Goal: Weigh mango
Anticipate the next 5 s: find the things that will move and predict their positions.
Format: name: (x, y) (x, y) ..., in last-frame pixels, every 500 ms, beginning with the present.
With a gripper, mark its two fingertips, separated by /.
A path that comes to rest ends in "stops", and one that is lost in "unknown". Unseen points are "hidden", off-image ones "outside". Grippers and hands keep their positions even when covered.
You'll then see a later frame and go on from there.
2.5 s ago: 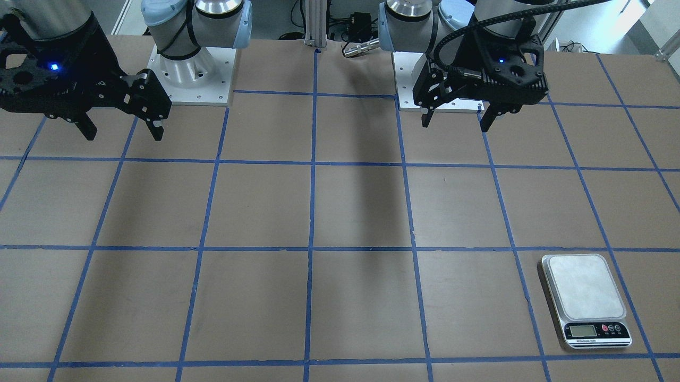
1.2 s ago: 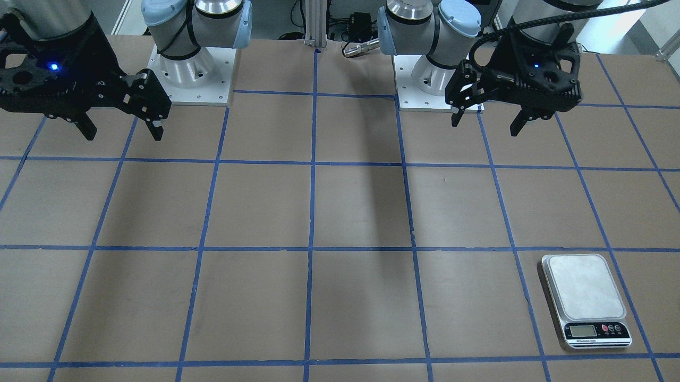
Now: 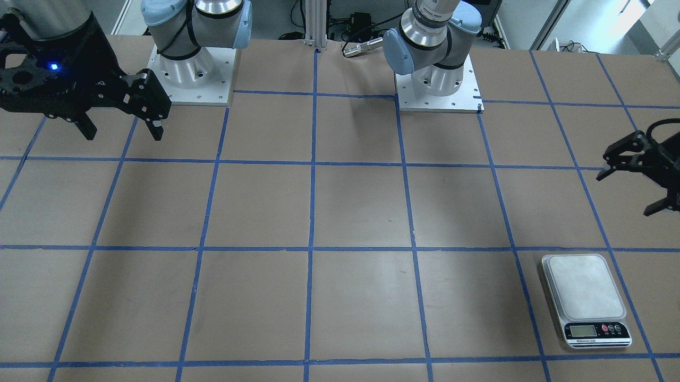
robot's left gripper: (661, 227)/(618, 192) outside/(669, 238) outside outside outside outside outside outside outside outside outside

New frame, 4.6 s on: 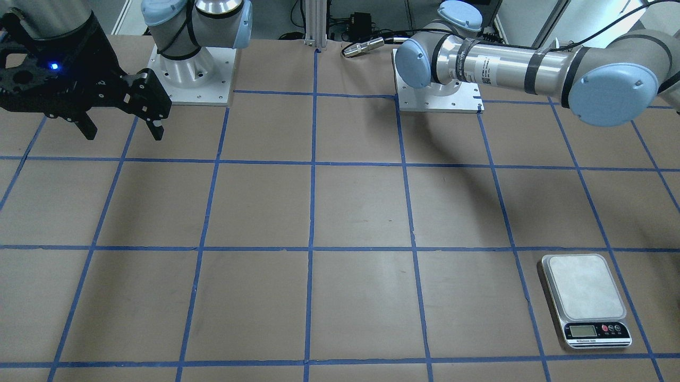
red-yellow mango: hidden hidden hidden (617, 283) (612, 284) (604, 285) stops
robot's left gripper: outside outside (673, 312)/(658, 286) (619, 304)/(605, 279) (605, 304)/(591, 280) (599, 304)/(586, 280) (608, 309)/(587, 271) (624, 290)/(599, 252) (638, 227)/(608, 188) (632, 154)/(592, 119) (592, 127)/(546, 102)

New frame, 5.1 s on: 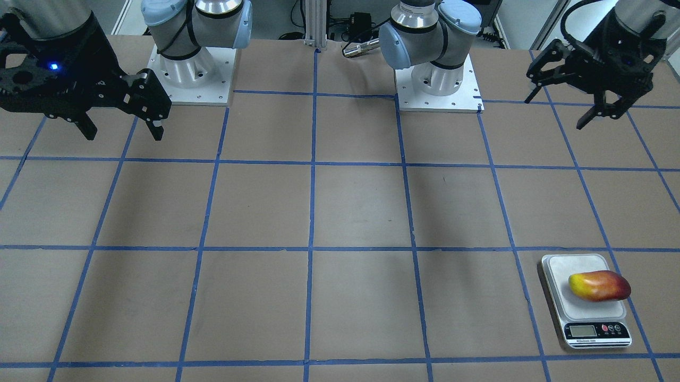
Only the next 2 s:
robot's left gripper: (576, 125)/(528, 102) (498, 116)/(450, 101) (467, 118)/(416, 111) (477, 126)/(424, 124) (478, 126)/(425, 124)

